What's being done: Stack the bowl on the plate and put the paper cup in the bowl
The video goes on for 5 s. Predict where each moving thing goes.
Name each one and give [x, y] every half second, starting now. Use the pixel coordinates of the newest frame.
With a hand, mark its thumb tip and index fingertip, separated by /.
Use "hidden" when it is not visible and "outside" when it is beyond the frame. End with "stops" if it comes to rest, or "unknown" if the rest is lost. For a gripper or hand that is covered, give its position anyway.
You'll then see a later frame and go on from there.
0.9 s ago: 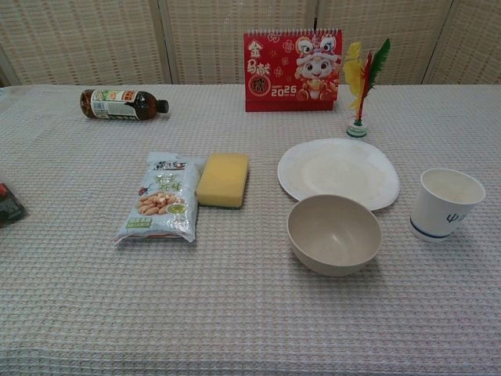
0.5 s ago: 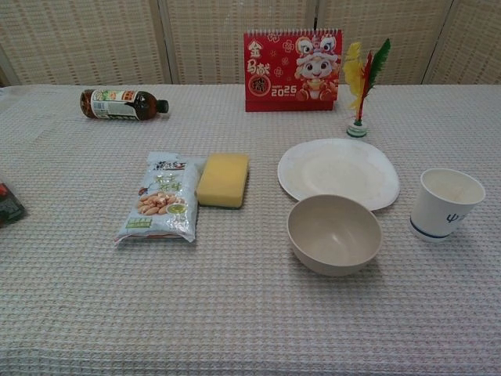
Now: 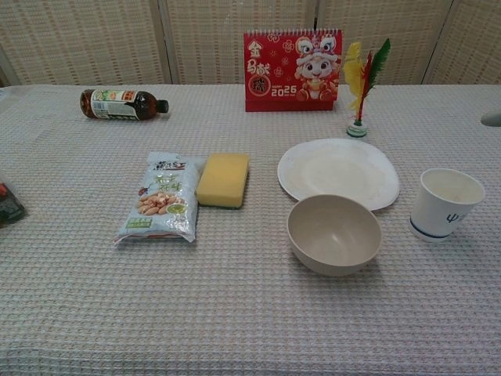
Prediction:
beige bowl: [334, 234] [334, 234] [334, 234] [334, 234] [333, 237] [331, 197] [352, 154] [365, 150] [355, 161] [349, 161] [349, 161]
five-fingered robot hand: [499, 231]/[482, 121] [419, 251]/[334, 144] [362, 261]/[287, 168] [351, 273]/[283, 189] [340, 271]/[281, 186] [331, 226]/[285, 142] [344, 175]/[314, 103] [355, 166]/[334, 103] [346, 178]/[327, 115] [355, 156]/[332, 92] [446, 166]/[389, 89]

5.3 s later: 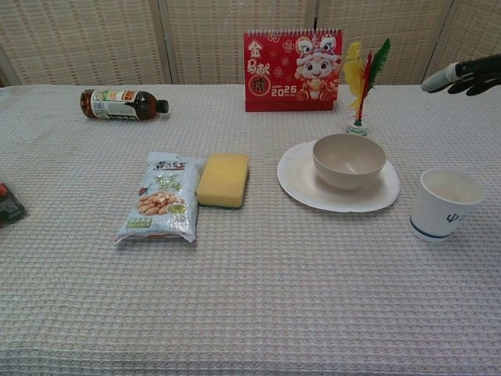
white paper cup: [445, 204] [445, 204] [445, 204] [445, 204] [442, 202] [424, 134] [372, 112] [349, 132] [353, 144] [350, 151] [350, 151]
five-fingered robot hand: [499, 172]/[423, 88] [496, 201]/[420, 130] [497, 213]/[424, 147] [481, 224]/[420, 169] [456, 211]/[420, 177] [437, 143]/[407, 106] [380, 119]/[368, 83] [354, 141]/[340, 108] [358, 152]/[344, 113] [366, 154]/[342, 87] [438, 129]/[402, 34]

